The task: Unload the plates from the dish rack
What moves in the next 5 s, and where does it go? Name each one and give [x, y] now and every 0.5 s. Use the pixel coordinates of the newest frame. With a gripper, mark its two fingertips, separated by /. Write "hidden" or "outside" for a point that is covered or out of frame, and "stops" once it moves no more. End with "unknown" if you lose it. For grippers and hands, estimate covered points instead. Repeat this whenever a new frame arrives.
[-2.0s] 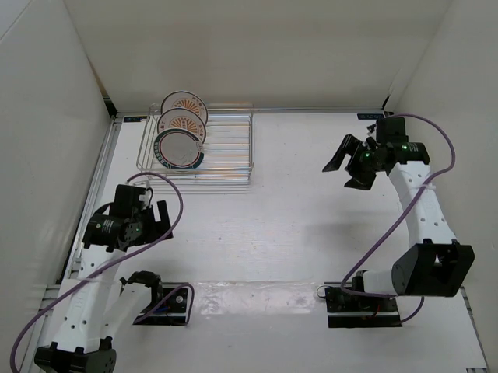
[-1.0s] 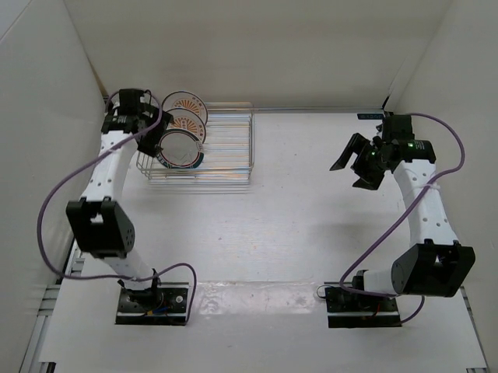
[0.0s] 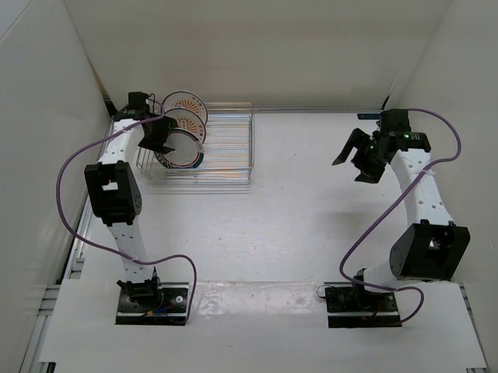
green-rimmed plate: [178, 148] [178, 148] [178, 134] [189, 114] [239, 157] [266, 181] [271, 187] [300, 202] [307, 203] stops
orange sunburst plate: [181, 128] [181, 127] [181, 121] stops
robot's left gripper: [173, 149]/[178, 131] [172, 142]/[173, 134] [166, 123]/[166, 119] [176, 108]/[175, 106] [233, 148]/[234, 145] [262, 165]/[263, 163] [261, 176]/[270, 155] [194, 169]/[215, 152] [158, 171]/[176, 153] [153, 177]/[164, 156] [149, 170]/[154, 148]
robot's right gripper: [334, 164]/[355, 178] [335, 165]/[355, 180] [334, 168]/[354, 183] [320, 149]/[337, 160] [280, 164]/[294, 155] [272, 183]/[278, 177] [294, 178]/[294, 178] [324, 200]/[324, 200] [323, 201]/[323, 201] [338, 206]/[353, 218] [343, 203]/[359, 214]

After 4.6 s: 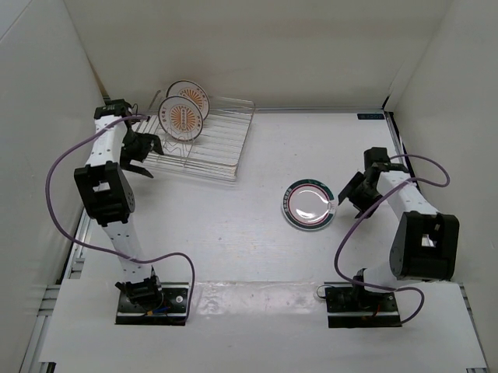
orange sunburst plate: [181, 118] [179, 121] [177, 123] [177, 128] [179, 136] [181, 143] [181, 145] stops
orange sunburst plate: [188, 102] [185, 104] [183, 106] [181, 110] [183, 117] [185, 123] [185, 126] stops
wire dish rack: [195, 135] [194, 136] [193, 137] [194, 141] [196, 148] [198, 155] [198, 157] stops
robot's left gripper: [151, 177]/[161, 156] [150, 169]/[154, 147] [156, 168]/[158, 157] [160, 175]/[160, 175] [165, 195]/[167, 188] [154, 179]/[161, 156] [153, 120]/[167, 106] [157, 107]/[174, 110] [163, 126]/[177, 130] [164, 127]/[175, 130] [165, 132]/[171, 133]
robot's right gripper: [341, 205]/[355, 216] [343, 203]/[359, 214] [343, 203]/[358, 215] [341, 208]/[356, 220] [340, 214]/[354, 226] stops

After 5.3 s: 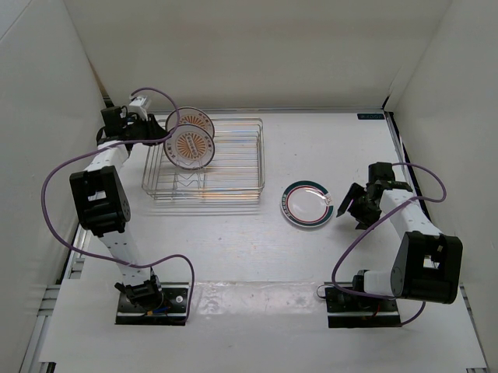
orange sunburst plate: [189, 147] [190, 139] [191, 119] [239, 140] [275, 156] [274, 150] [281, 155] [299, 179] [313, 202] [311, 207] [311, 207]
robot's left gripper: [168, 134]/[171, 135] [168, 130]/[170, 130] [160, 103]/[161, 103] [216, 124]/[216, 123] [250, 142]/[250, 142] [241, 141]/[241, 141] [253, 137]/[253, 137] [225, 156]/[236, 141] [204, 161]/[216, 145] [197, 167]/[211, 149] [165, 154]/[172, 130]
robot's right gripper: [339, 216]/[356, 227] [339, 215]/[356, 226] [332, 187]/[348, 198] [311, 129]/[318, 142] [289, 150]/[297, 161] [290, 154]/[298, 164] [293, 161]/[293, 162] [315, 185]/[315, 185] [321, 206]/[326, 214] [318, 207]/[328, 226] [315, 199]/[324, 220]

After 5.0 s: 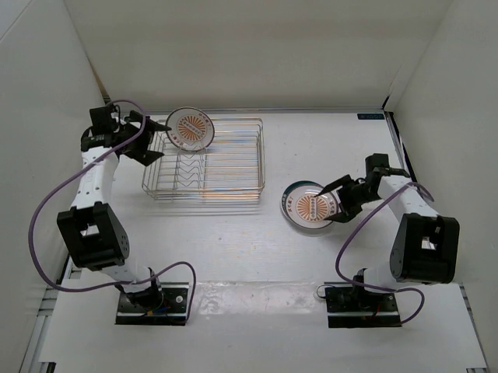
orange sunburst plate: [190, 129] [190, 129] [190, 129] [190, 129] [190, 128] [190, 124] [190, 124] [191, 125] [189, 119] [177, 94] [205, 106]
robot's left gripper: [163, 152]/[169, 129] [150, 107]/[163, 100] [167, 111]/[179, 112] [171, 122]/[181, 123] [171, 120]/[181, 121] [150, 103]/[168, 107] [164, 107]/[179, 110] [173, 113]/[179, 114] [175, 118]/[178, 119] [159, 99]/[160, 99] [173, 92]/[173, 91]
robot's right gripper: [315, 197]/[324, 218] [319, 168]/[326, 188] [324, 162]/[330, 182] [326, 160]/[331, 180] [327, 156]/[332, 177] [327, 155]/[330, 175] [327, 152]/[331, 172] [326, 150]/[330, 170] [326, 149]/[329, 169] [325, 148]/[327, 168] [299, 138]/[304, 154]

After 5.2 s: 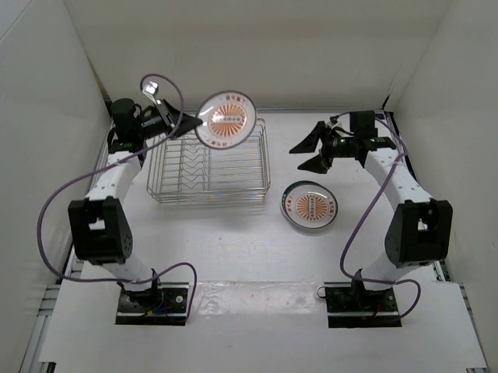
orange sunburst plate: [311, 207] [311, 207] [311, 207] [311, 207] [311, 206] [309, 204] [310, 202] [311, 205] [285, 216] [249, 230] [232, 239]
orange sunburst plate: [226, 120] [226, 214] [224, 246] stops
robot's left gripper: [200, 121]/[201, 121] [203, 225]/[203, 224] [200, 245]/[201, 244] [194, 248]/[205, 237] [182, 227]/[198, 214] [180, 234]/[197, 221] [180, 233]/[197, 220] [181, 234]/[197, 222] [180, 236]/[198, 224] [176, 240]/[195, 229] [175, 243]/[194, 232]
robot's right gripper: [290, 151]/[297, 166] [308, 178]/[321, 192] [320, 195]/[334, 210] [324, 209]/[336, 223] [323, 219]/[331, 228] [324, 220]/[326, 222] [327, 214]/[327, 214] [329, 217]/[329, 217] [312, 217]/[312, 217] [273, 232]/[273, 232] [251, 228]/[251, 228]

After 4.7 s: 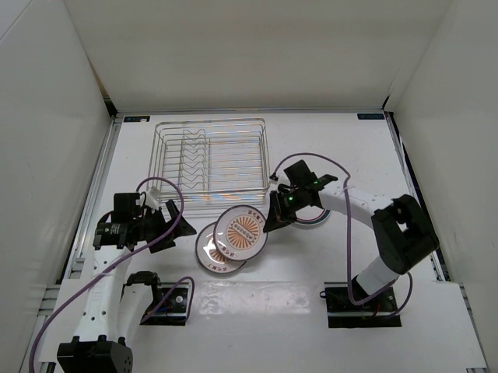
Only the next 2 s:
orange sunburst plate: [240, 233] [228, 242] [222, 246] stops
wire dish rack: [209, 160] [202, 159] stops
robot's left gripper: [176, 243]/[195, 231] [175, 243]/[194, 232] [175, 245]/[195, 235] [168, 239]/[191, 238] [152, 228]/[179, 229]
robot's right gripper: [263, 230]/[263, 230] [247, 231]/[251, 231] [255, 225]/[270, 221] [313, 205]/[342, 206] [326, 207]/[356, 208]

